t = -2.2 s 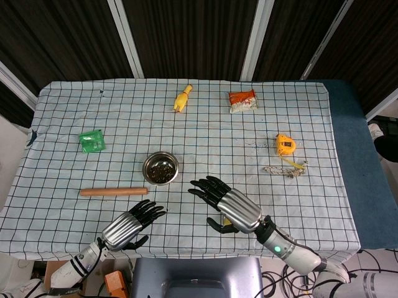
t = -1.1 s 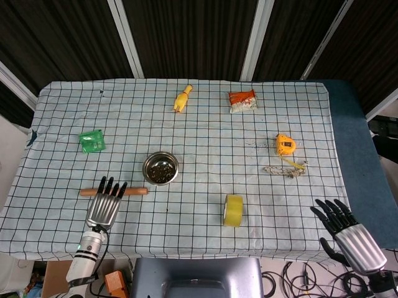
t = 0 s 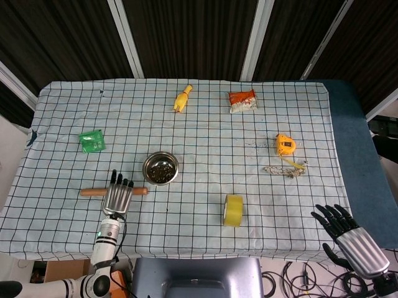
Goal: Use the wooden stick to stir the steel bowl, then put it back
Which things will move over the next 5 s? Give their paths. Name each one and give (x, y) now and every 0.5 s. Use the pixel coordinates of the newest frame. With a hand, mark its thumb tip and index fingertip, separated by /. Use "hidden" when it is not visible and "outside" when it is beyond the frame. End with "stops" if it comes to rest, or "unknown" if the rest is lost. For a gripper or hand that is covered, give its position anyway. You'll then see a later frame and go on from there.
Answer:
wooden stick: (114, 192) (114, 189) (107, 179) (106, 176) (112, 186) (106, 189) (102, 193) (101, 196) (97, 201) (94, 206) (96, 194)
left robot hand: (126, 197)/(131, 182) (125, 194)/(131, 178) (117, 182)/(115, 170) (111, 181)/(105, 168) (113, 187)/(113, 179) (105, 190)/(110, 184) (101, 194)/(108, 187) (100, 196)/(107, 190) (97, 191)/(104, 196) (99, 191)/(98, 207) (97, 180)/(100, 197)
right robot hand: (324, 243)/(311, 212) (325, 243)/(312, 212) (323, 244)/(309, 213) (319, 245)/(305, 215) (317, 247)/(303, 217) (317, 248)/(302, 217) (316, 247)/(302, 217) (317, 246)/(303, 216) (320, 242)/(308, 212) stops

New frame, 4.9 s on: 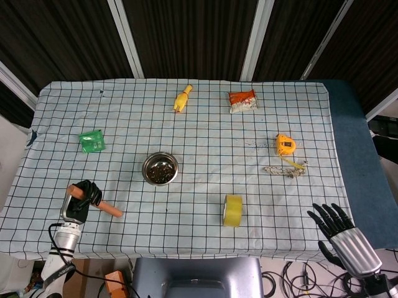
wooden stick: (95, 201) (103, 164) (133, 147) (149, 151) (152, 160) (150, 158) (150, 159) (135, 162) (105, 173) (98, 190) (106, 197)
left robot hand: (95, 188)/(98, 204) (106, 149)/(109, 169) (138, 130)/(138, 150) (157, 137)/(156, 154) (162, 148)/(159, 161) (161, 146)/(157, 161) (161, 147)/(158, 161) (148, 152)/(144, 165) (125, 173)/(122, 175) (122, 198)/(124, 185) (129, 203)/(132, 183)
right robot hand: (320, 241)/(307, 211) (320, 240)/(308, 210) (325, 236)/(314, 205) (330, 235)/(320, 203) (331, 237)/(321, 205) (331, 238)/(321, 206) (331, 238)/(321, 206) (331, 237)/(322, 205) (331, 238)/(321, 206) (328, 240)/(317, 208) (328, 239)/(317, 208)

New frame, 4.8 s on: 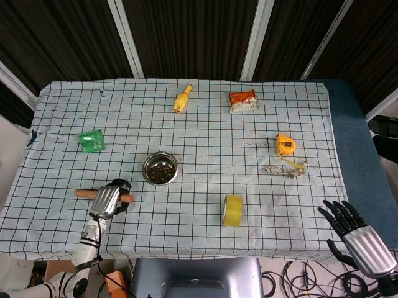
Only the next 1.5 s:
wooden stick: (104, 196) (108, 198) (109, 199) (118, 171)
left robot hand: (127, 202)/(131, 187) (132, 204)/(134, 177) (134, 207)/(136, 178) (112, 211)/(115, 179)

